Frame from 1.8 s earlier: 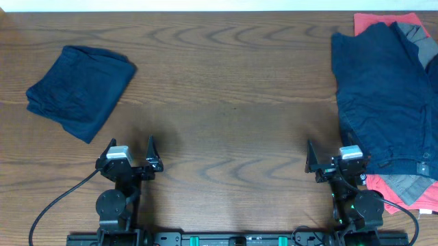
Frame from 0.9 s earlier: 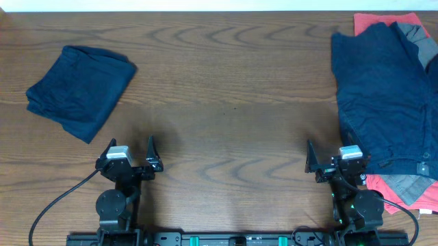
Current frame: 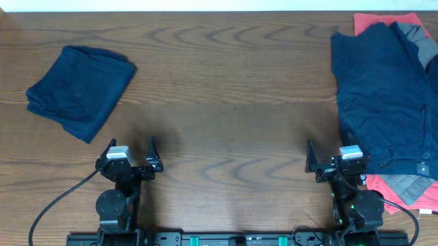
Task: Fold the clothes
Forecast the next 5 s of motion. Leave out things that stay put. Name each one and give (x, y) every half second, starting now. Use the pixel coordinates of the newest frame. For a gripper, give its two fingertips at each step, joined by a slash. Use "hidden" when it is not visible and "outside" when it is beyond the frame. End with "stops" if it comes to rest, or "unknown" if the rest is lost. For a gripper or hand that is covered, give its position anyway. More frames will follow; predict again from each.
navy blue shorts: (389, 100) (389, 100) (389, 100) (389, 100) (389, 100) (389, 100) (389, 100) (389, 100) (389, 95) (363, 107) (312, 126)
robot's left gripper: (116, 140)/(151, 137) (117, 141)/(151, 137) (132, 145)/(163, 142) (128, 147)/(161, 140) stops
robot's right gripper: (309, 140)/(347, 134) (309, 139)/(346, 135) (314, 143)/(351, 141) (322, 133)/(362, 133) (326, 122)/(363, 122) (347, 151)/(371, 153) (345, 160)/(368, 163) (355, 165)/(355, 165) (355, 149)/(355, 149) (307, 135)/(307, 135) (215, 129)/(216, 129)

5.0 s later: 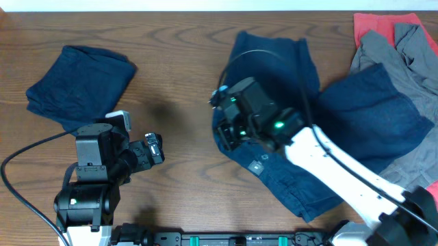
navy blue shorts: (312, 126) (305, 126) (303, 126) (303, 126) (290, 122) (257, 113) (230, 104) (226, 104) stops
robot's left gripper: (126, 145)/(160, 137) (127, 145)/(160, 137) (153, 151)/(180, 139) (179, 146)/(202, 134) (202, 144)/(214, 140) (191, 128)/(192, 128) (125, 84)/(153, 69) (140, 159)/(170, 141) (160, 179)/(185, 158) (174, 184)/(190, 169) (178, 176)/(179, 175)
robot's right gripper: (215, 129)/(216, 129) (245, 113)/(279, 105) (314, 122)/(353, 127) (324, 126)/(363, 133) (324, 127)/(363, 134) (324, 127)/(363, 134) (324, 126)/(363, 134) (316, 129)/(351, 145) (310, 149)/(336, 174) (308, 151)/(332, 177) (308, 152)/(331, 178)

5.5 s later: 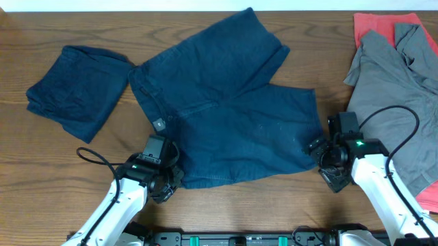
navy blue shorts: (225, 109) (224, 115) (223, 117) (222, 119) (228, 113) (230, 107) (224, 106) (220, 105) stops
robot's left gripper: (177, 183)/(178, 182) (176, 190)/(177, 189) (175, 194)/(176, 194) (172, 197)/(173, 197) (163, 167)/(164, 167) (155, 142)/(155, 142) (142, 128)/(143, 127) (126, 133)/(140, 112) (121, 135)/(144, 109) (138, 152)/(161, 130) (146, 147)/(170, 128)
robot's right gripper: (309, 155)/(328, 181) (315, 164)/(322, 175) (322, 172)/(322, 172) (340, 153)/(340, 153) (352, 92)/(352, 92) (307, 48)/(307, 48) (279, 47)/(279, 47) (257, 38)/(279, 39) (265, 57)/(291, 58) (258, 74)/(286, 72) (271, 81)/(299, 81)

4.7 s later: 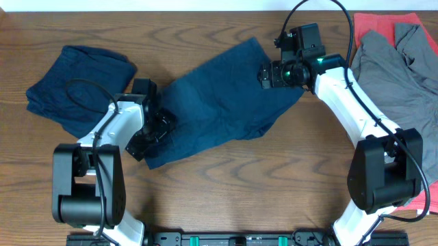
navy blue shorts: (219, 105) (223, 101) (222, 101) (221, 101) (221, 105) (218, 118) (201, 125) (190, 135) (193, 137) (196, 136) (199, 135)
robot's left gripper: (143, 154)/(166, 133) (151, 142)/(175, 124) (137, 146)/(160, 126) (141, 143)/(165, 125) (155, 136)/(156, 135) (148, 144)/(148, 143) (142, 134)/(143, 134) (140, 121)/(141, 120) (142, 122)/(143, 122) (145, 117)/(145, 117) (168, 108)/(169, 108)
robot's right gripper: (259, 76)/(286, 74) (277, 79)/(307, 81) (280, 80)/(310, 82) (281, 81)/(311, 83) (281, 82)/(311, 84) (272, 84)/(272, 84) (207, 118)/(207, 118) (178, 157)/(178, 157) (254, 105)/(254, 105) (265, 127)/(265, 127) (248, 141)/(248, 141)

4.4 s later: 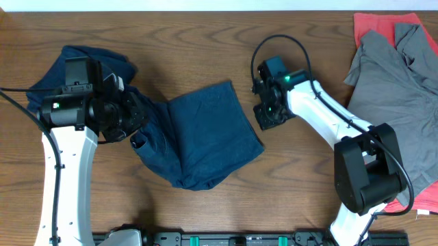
navy blue shorts: (195, 136) (199, 135) (202, 134) (205, 133) (206, 133) (206, 136) (207, 139) (211, 150) (216, 150) (210, 143) (180, 112)
robot's left gripper: (145, 118)/(146, 118) (161, 109)/(162, 108) (198, 101)/(198, 101) (205, 102)/(209, 99) (185, 85)/(198, 75) (159, 76)/(174, 68) (161, 114)/(176, 107) (154, 158)/(172, 153) (159, 122)/(188, 114) (175, 127)/(200, 125) (205, 139)/(206, 139)
robot's right gripper: (266, 123)/(266, 123) (250, 140)/(250, 140) (247, 141)/(247, 141) (248, 143)/(248, 143) (277, 108)/(282, 108) (232, 119)/(238, 117) (223, 159)/(226, 158) (265, 140)/(268, 139) (275, 110)/(288, 109) (273, 116)/(292, 114) (273, 116)/(291, 115)

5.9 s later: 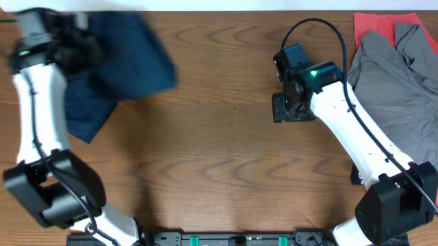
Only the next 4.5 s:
navy blue shorts: (125, 56) (108, 67) (91, 79) (78, 86) stops
robot's left gripper: (95, 51)/(96, 51) (47, 88)/(47, 88) (31, 118)/(49, 91) (79, 70)/(106, 52) (152, 111)/(186, 111) (132, 139)/(169, 138) (103, 138)/(147, 139) (91, 163)/(137, 164) stops
robot's right gripper: (279, 116)/(297, 115) (279, 116)/(297, 115) (279, 116)/(297, 115) (274, 96)/(308, 104) (315, 103)/(344, 122) (315, 133)/(350, 146) (341, 133)/(382, 143) (347, 161)/(388, 172) (343, 175)/(383, 185) (342, 169)/(385, 175)

